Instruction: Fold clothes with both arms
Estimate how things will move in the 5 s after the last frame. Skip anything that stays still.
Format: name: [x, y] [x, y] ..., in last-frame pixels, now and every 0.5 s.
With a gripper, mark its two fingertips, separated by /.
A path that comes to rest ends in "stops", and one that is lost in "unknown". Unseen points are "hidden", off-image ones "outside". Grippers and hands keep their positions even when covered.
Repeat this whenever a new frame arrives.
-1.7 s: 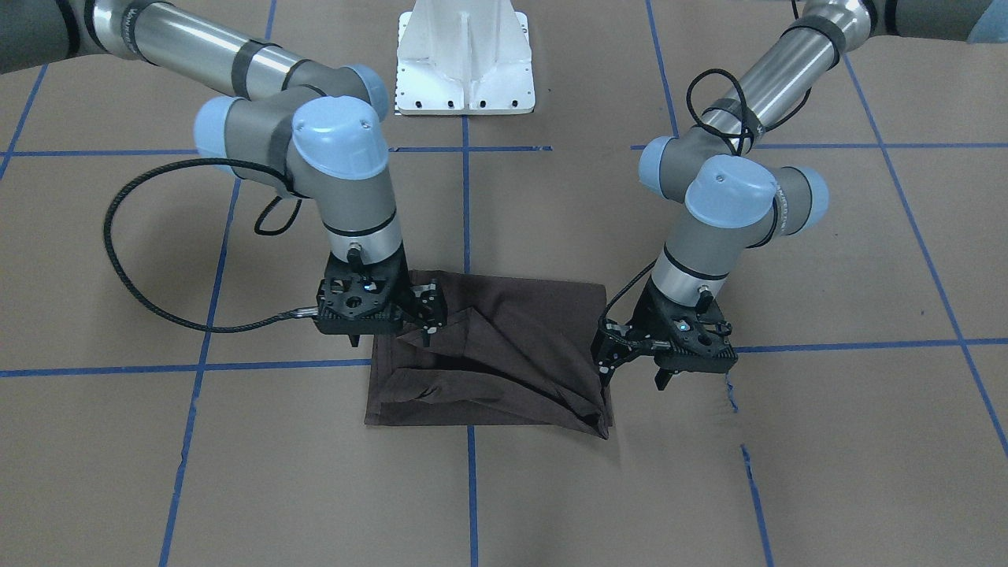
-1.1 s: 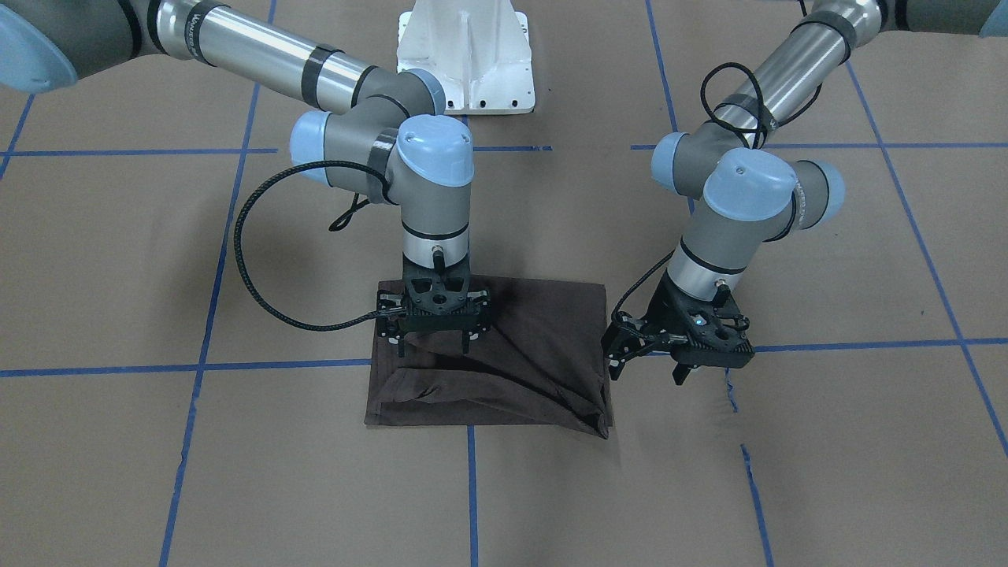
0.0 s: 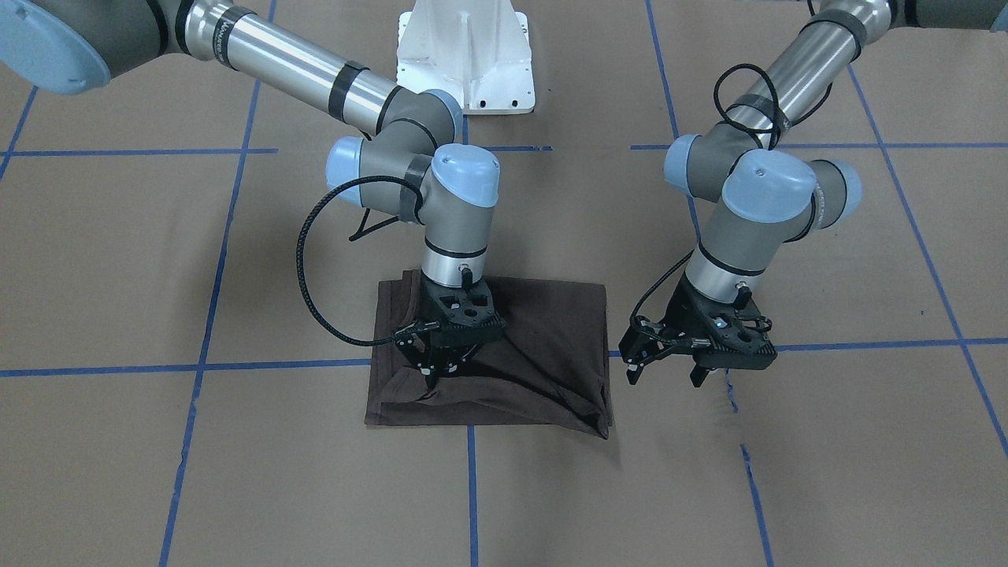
dark brown garment: [490, 353] [483, 365] [476, 377] [471, 386] stops
robot's right gripper: [442, 383]/[429, 384] [405, 432]/[404, 432] [421, 456]/[394, 459] [485, 372]/[425, 380] [484, 348]/[433, 356] [472, 350]/[431, 359] [465, 353]/[435, 360] [465, 351]/[442, 357] [466, 349]/[443, 355] [454, 354]/[454, 354] [431, 390]/[431, 390]

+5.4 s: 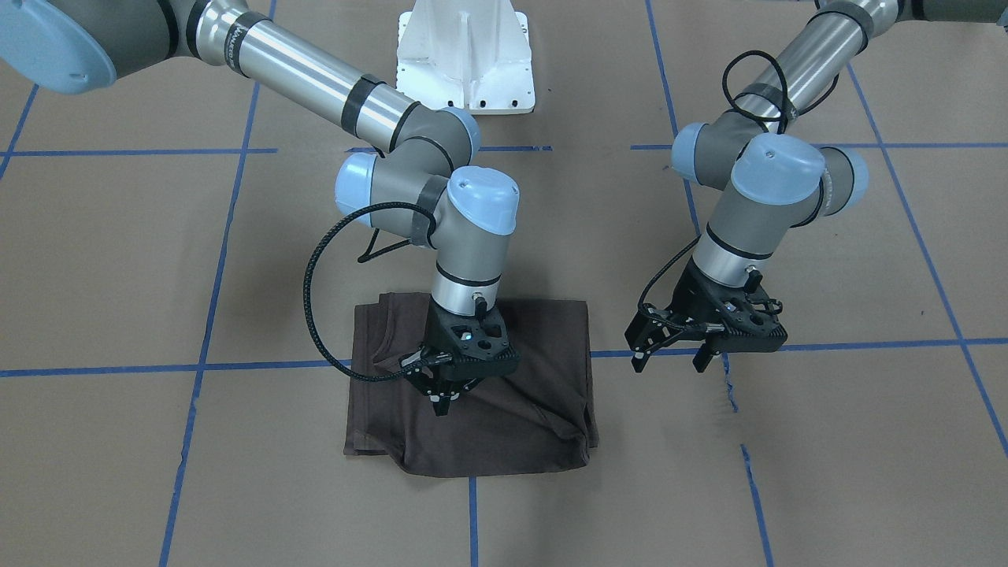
robot's left gripper: [694, 369]/[638, 369] [695, 368]/[639, 368] [697, 368]/[641, 368] [698, 369]/[642, 369] [698, 369]/[642, 369] [699, 369]/[642, 369] [698, 369]/[642, 369] [698, 368]/[642, 368] [698, 368]/[642, 368] [692, 362]/[636, 360] [722, 286]/[662, 276]
robot's right gripper: [439, 410]/[439, 410] [484, 350]/[453, 355] [482, 342]/[449, 349] [469, 349]/[444, 355] [466, 349]/[441, 355] [452, 354]/[445, 355] [448, 363]/[447, 363] [425, 409]/[424, 409] [408, 436]/[407, 436] [421, 446]/[378, 453] [320, 403]/[242, 416]

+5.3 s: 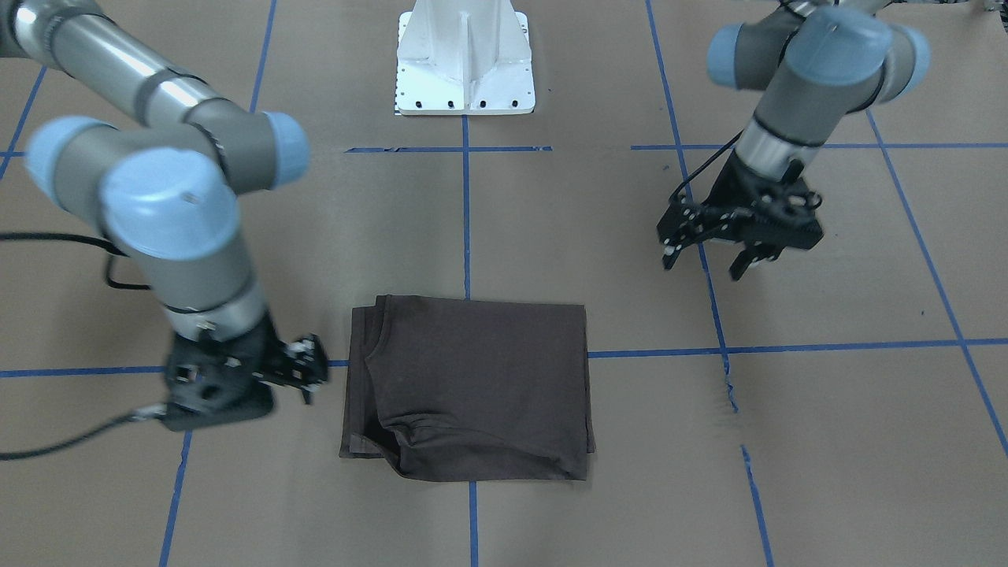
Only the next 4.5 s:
robot's left gripper: [798, 240]/[731, 228] outside/[931, 175] outside outside stops
robot's right gripper: [193, 349]/[107, 367] outside outside outside stops

